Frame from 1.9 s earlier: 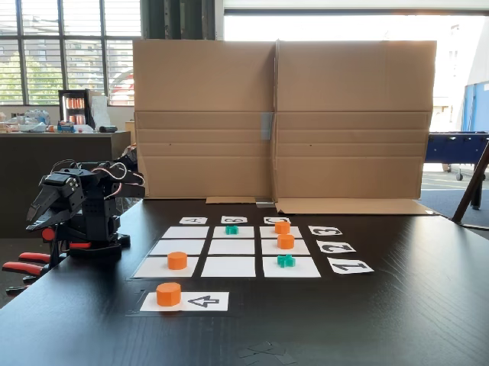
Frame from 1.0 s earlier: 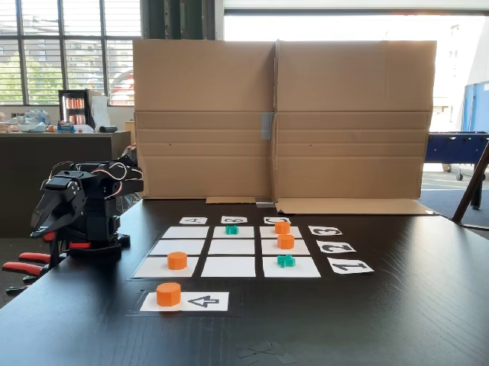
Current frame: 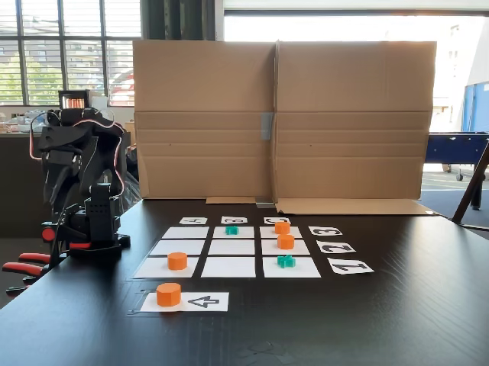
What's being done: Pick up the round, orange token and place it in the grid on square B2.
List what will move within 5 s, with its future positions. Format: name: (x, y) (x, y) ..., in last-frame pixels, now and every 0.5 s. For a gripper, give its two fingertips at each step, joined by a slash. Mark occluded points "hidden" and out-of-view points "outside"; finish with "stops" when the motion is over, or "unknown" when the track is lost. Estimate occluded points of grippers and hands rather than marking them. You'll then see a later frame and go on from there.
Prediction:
round orange token: (168, 294) (168, 294) (168, 294) (168, 294) (168, 294) (168, 294) (165, 293) (162, 292) (158, 262) (152, 222) (178, 219)
black robot gripper: (53, 216)/(48, 203) (91, 236)/(105, 222) (129, 257)/(162, 242) (152, 277)/(196, 267) (156, 289)/(201, 284) (156, 293)/(191, 300) (157, 293)/(178, 302) (155, 293)/(171, 301) (151, 263)/(167, 269) (145, 222)/(161, 227) (169, 220)/(187, 224)

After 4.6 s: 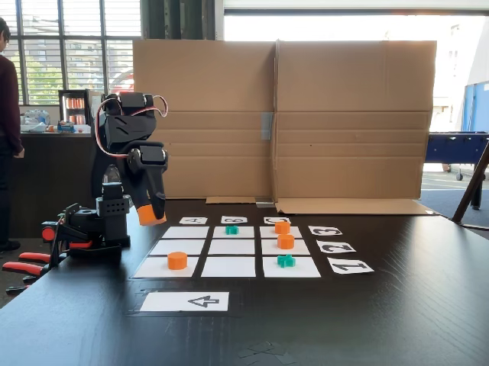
round orange token: (151, 214) (184, 221) (218, 227) (232, 238) (232, 239) (228, 242) stops
black robot gripper: (144, 213)/(160, 218) (176, 222)/(194, 225) (208, 230)/(228, 232) (222, 241)/(242, 243) (222, 241)/(242, 244) (215, 245)/(264, 240) (177, 192)/(204, 172) (108, 176)/(117, 155) (35, 209)/(37, 202) (29, 229)/(31, 221) (29, 229)/(31, 221)

